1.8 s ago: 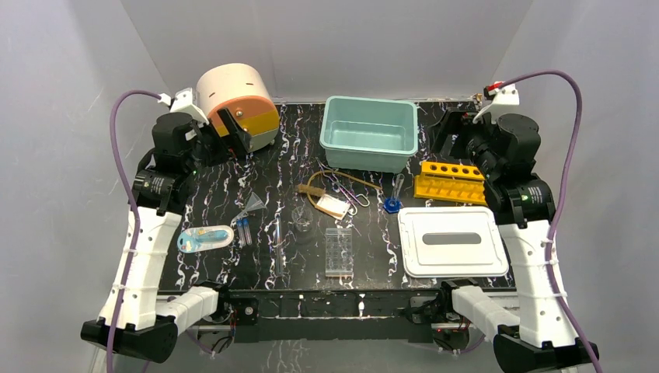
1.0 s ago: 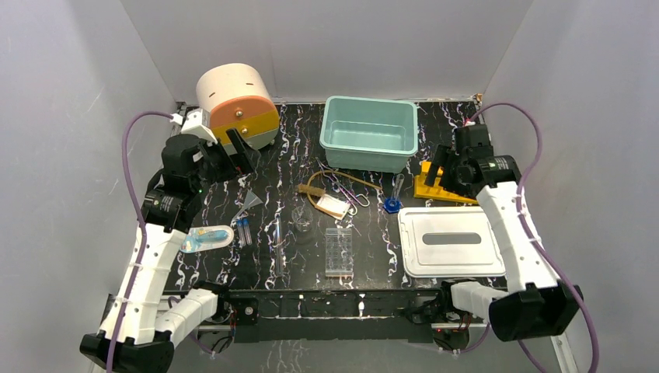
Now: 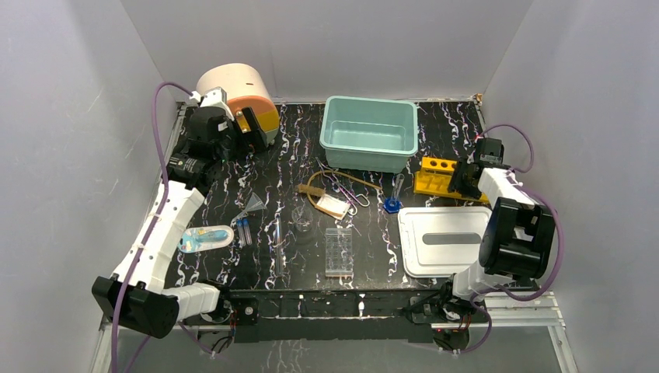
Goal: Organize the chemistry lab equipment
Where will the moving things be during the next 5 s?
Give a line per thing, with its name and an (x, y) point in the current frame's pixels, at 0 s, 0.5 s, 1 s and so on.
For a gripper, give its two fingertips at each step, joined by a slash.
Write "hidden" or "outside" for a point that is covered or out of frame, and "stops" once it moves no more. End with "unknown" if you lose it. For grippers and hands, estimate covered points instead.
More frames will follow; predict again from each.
large glass test tube: (278, 245) (278, 245) (278, 245) (278, 245) (278, 245) (278, 245) (278, 245) (278, 235) (280, 208) (289, 168) (300, 166)
robot's left gripper: (234, 144)/(265, 134) (235, 142)/(266, 132) (240, 150)/(270, 138) (255, 180)/(275, 171) (268, 229)/(284, 224) (270, 259)/(283, 255) (274, 257)/(284, 255) (275, 255)/(280, 255) (279, 224)/(285, 224) (285, 182)/(291, 182) (308, 179)/(313, 179)
robot's right gripper: (451, 190)/(463, 195) (455, 181)/(467, 184) (453, 170)/(470, 176) (451, 118)/(471, 125) (394, 107)/(412, 111) (383, 105)/(401, 110) (378, 104)/(396, 108) (372, 104)/(391, 108) (353, 125)/(368, 130) (328, 138)/(343, 143) (310, 137)/(325, 140)

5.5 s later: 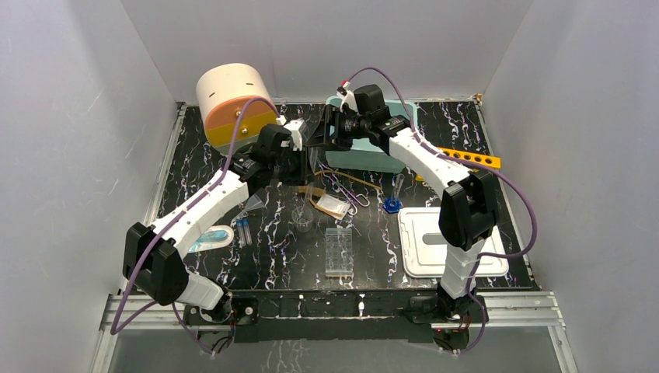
large glass test tube: (311, 170) (311, 171) (314, 167) (316, 162) (315, 158) (316, 149) (317, 151) (317, 153) (318, 152) (319, 150) (366, 120)
robot's left gripper: (310, 179)/(315, 179) (309, 179)/(314, 179) (306, 174)/(322, 173) (318, 168)/(328, 167) (323, 164)/(327, 164) (321, 164)/(325, 165) (324, 164)/(328, 166) (323, 165)/(326, 167) (322, 165)/(325, 167) (312, 157)/(331, 167) (300, 138)/(324, 144)
robot's right gripper: (307, 144)/(320, 148) (307, 148)/(312, 150) (311, 140)/(314, 142) (315, 133)/(317, 135) (316, 129)/(320, 133) (321, 117)/(329, 123) (322, 128)/(327, 131) (323, 130)/(327, 133) (322, 131)/(326, 134) (325, 129)/(328, 131) (387, 94)/(390, 96)

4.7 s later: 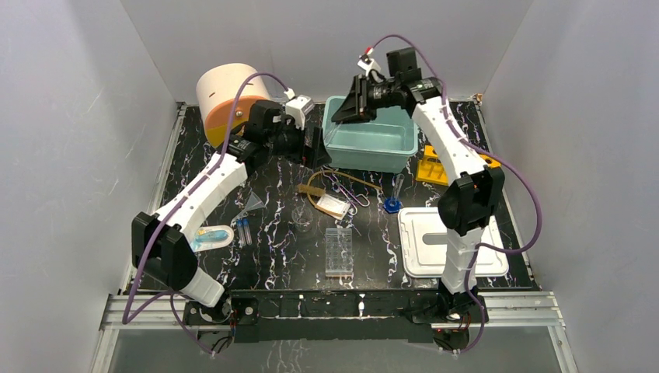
large glass test tube: (328, 139) (387, 114) (441, 111) (461, 125) (445, 131) (441, 141) (438, 154) (438, 156) (438, 154) stops
robot's left gripper: (309, 150)/(331, 159) (299, 139)/(324, 144) (299, 145)/(323, 149) (297, 154)/(322, 157) (295, 158)/(320, 160) (291, 164)/(317, 163) (290, 164)/(316, 163) (289, 164)/(315, 163) stops
robot's right gripper: (332, 119)/(335, 121) (409, 92)/(412, 94) (451, 89)/(454, 91) (473, 97)/(478, 100) (455, 114)/(460, 115) (446, 118)/(451, 118) (442, 130)/(447, 131) (440, 140)/(445, 140) (440, 139)/(445, 140) (441, 136)/(448, 137) (437, 132)/(463, 137)

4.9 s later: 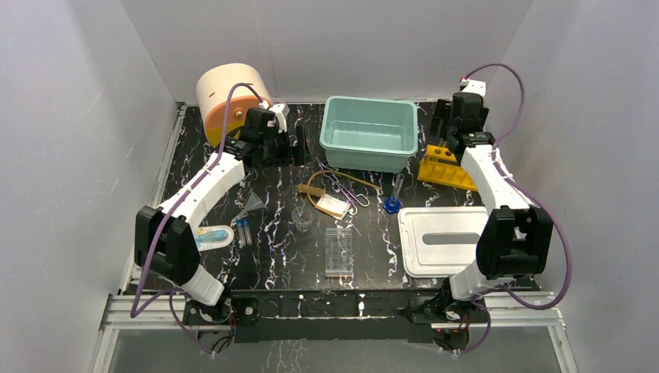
graduated cylinder with blue base: (394, 195) (394, 195) (394, 195) (394, 195) (394, 195) (388, 186) (370, 158) (355, 131) (359, 118) (355, 125) (359, 132)
robot's left gripper: (285, 161)/(312, 159) (282, 155)/(309, 154) (285, 158)/(312, 155) (285, 159)/(312, 156) (285, 159)/(312, 156) (285, 159)/(311, 156) (286, 161)/(312, 157) (275, 151)/(297, 138) (274, 146)/(297, 135) stops
robot's right gripper: (439, 127)/(465, 132) (422, 129)/(449, 131) (391, 175)/(415, 174) (387, 189)/(405, 191) (392, 177)/(403, 179) (394, 177)/(400, 178) (375, 152)/(381, 153) (372, 113)/(376, 116) (371, 107)/(375, 109) (358, 111)/(362, 114) (366, 112)/(374, 116)

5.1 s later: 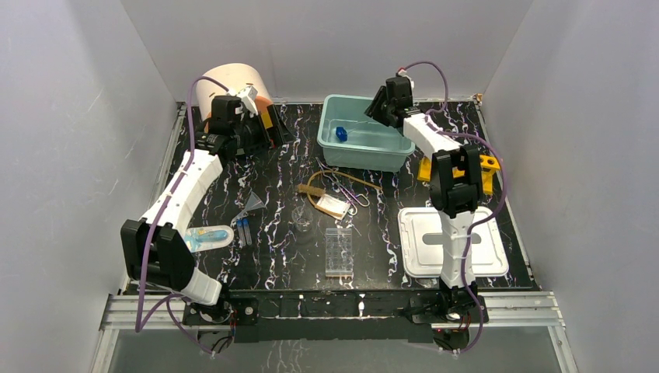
small clear glass flask: (302, 217) (302, 217) (302, 217) (302, 217) (302, 217) (302, 217) (302, 217) (301, 218) (295, 211) (317, 172) (342, 131)
robot's left gripper: (270, 146)/(295, 138) (267, 147)/(292, 138) (266, 149)/(291, 140) (260, 151)/(287, 141) (246, 175)/(273, 162) (237, 192)/(260, 176) (225, 196)/(246, 176) (220, 195)/(241, 174) (220, 192)/(242, 172) (226, 186)/(248, 166) (235, 184)/(257, 166)
robot's right gripper: (367, 112)/(375, 116) (372, 109)/(387, 117) (377, 104)/(394, 110) (367, 99)/(386, 102) (320, 144)/(339, 135) (305, 215)/(322, 199) (294, 226)/(311, 208) (298, 225)/(309, 211) (292, 213)/(304, 200) (327, 133)/(343, 124) (338, 121)/(354, 117)

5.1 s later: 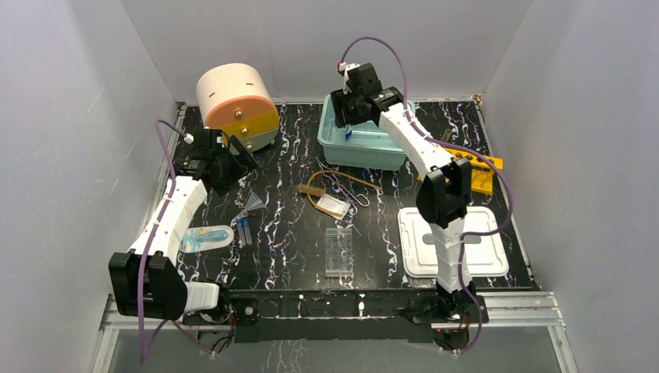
small clear glass flask: (346, 124) (341, 134) (339, 139) (339, 139) (339, 139) hidden hidden (339, 139) stops
robot's right gripper: (337, 123)/(354, 119) (332, 142)/(347, 139) (332, 152)/(346, 149) (329, 150)/(348, 147) (329, 136)/(351, 133) (344, 130)/(361, 127) (327, 198)/(334, 191) (330, 197)/(335, 191) (330, 193)/(332, 189) (327, 192)/(331, 186) (327, 190)/(327, 190)

